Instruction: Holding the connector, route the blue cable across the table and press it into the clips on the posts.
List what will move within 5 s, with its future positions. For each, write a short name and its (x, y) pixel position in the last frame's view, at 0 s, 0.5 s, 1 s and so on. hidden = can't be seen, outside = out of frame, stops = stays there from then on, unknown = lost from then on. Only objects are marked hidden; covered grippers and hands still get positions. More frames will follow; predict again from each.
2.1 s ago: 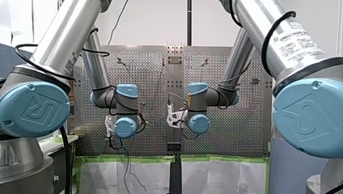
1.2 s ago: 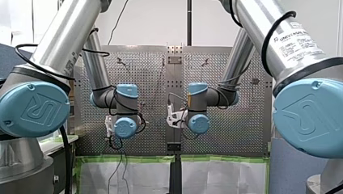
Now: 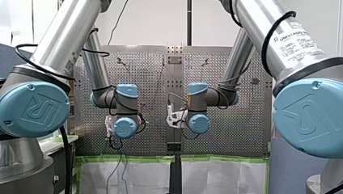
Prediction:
thin blue cable: (125, 153) (126, 153) (126, 153) (126, 154) (124, 153) (123, 152) (121, 150) (119, 146) (117, 141) (112, 137) (110, 133)
robot's left gripper: (140, 117) (140, 117) (140, 117) (140, 117) (133, 119) (133, 120) (131, 117) (127, 102) (123, 84) (119, 68) (117, 65)
robot's right gripper: (183, 116) (183, 116) (181, 118) (177, 128) (177, 128) (177, 128) (173, 117) (162, 95) (157, 92) (153, 85) (152, 77)

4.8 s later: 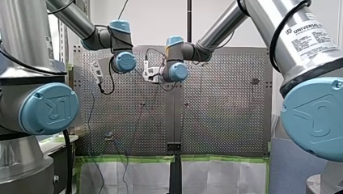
robot's left gripper: (117, 64) (117, 66) (112, 63) (112, 59) (109, 59) (112, 63) (111, 59) (110, 62) (110, 65) (109, 64) (107, 67)
robot's right gripper: (153, 80) (150, 71) (147, 68) (144, 63) (144, 65) (141, 65) (143, 65) (146, 64) (149, 65) stops

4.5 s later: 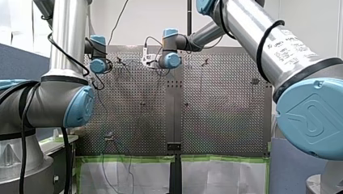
robot's left gripper: (109, 64) (107, 67) (106, 70) (111, 63) (118, 54) (129, 50) (131, 59) (133, 62) (132, 70) (129, 73) (127, 73)
robot's right gripper: (150, 65) (150, 65) (150, 64) (151, 64) (152, 64) (151, 64) (152, 64) (152, 64) (152, 64) (151, 67) (154, 77)

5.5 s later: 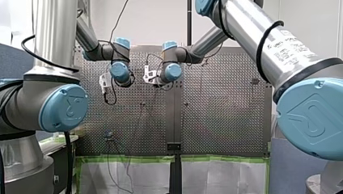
thin blue cable: (116, 126) (117, 125) (118, 124) (118, 123) (118, 121) (119, 118) (119, 117) stops
robot's left gripper: (128, 81) (127, 98) (130, 101) (131, 105) (132, 105) (132, 105) (134, 106) (131, 106) (130, 109) (132, 111) (136, 106)
robot's right gripper: (155, 84) (157, 97) (160, 101) (160, 106) (162, 105) (167, 103) (170, 102) (171, 101) (172, 102) (173, 105) (174, 105)

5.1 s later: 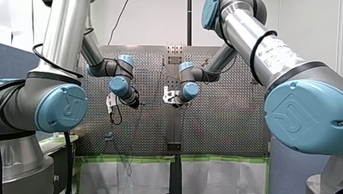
thin blue cable: (122, 117) (123, 116) (124, 115) (124, 116) (125, 116) (125, 116) (125, 116) (125, 115) (125, 112) (126, 109) (126, 105)
robot's left gripper: (137, 104) (148, 88) (154, 89) (153, 99) (156, 104) (156, 105) (155, 105) (155, 99) (153, 90) (152, 79) (153, 61)
robot's right gripper: (174, 105) (174, 105) (175, 105) (176, 105) (176, 104) (177, 104) (177, 104) (177, 101) (178, 87) (180, 74) (181, 61)

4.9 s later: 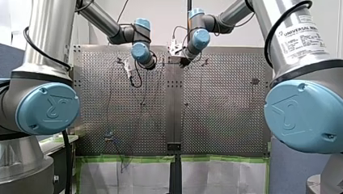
thin blue cable: (126, 106) (127, 104) (127, 103) (128, 102) (128, 101) (129, 99) stops
robot's left gripper: (153, 64) (153, 51) (156, 61) (155, 64) (152, 62) (153, 66) (151, 68) (150, 66) (155, 63) (156, 62) (159, 46)
robot's right gripper: (181, 64) (180, 50) (181, 62) (182, 59) (184, 61) (188, 63) (191, 61) stops

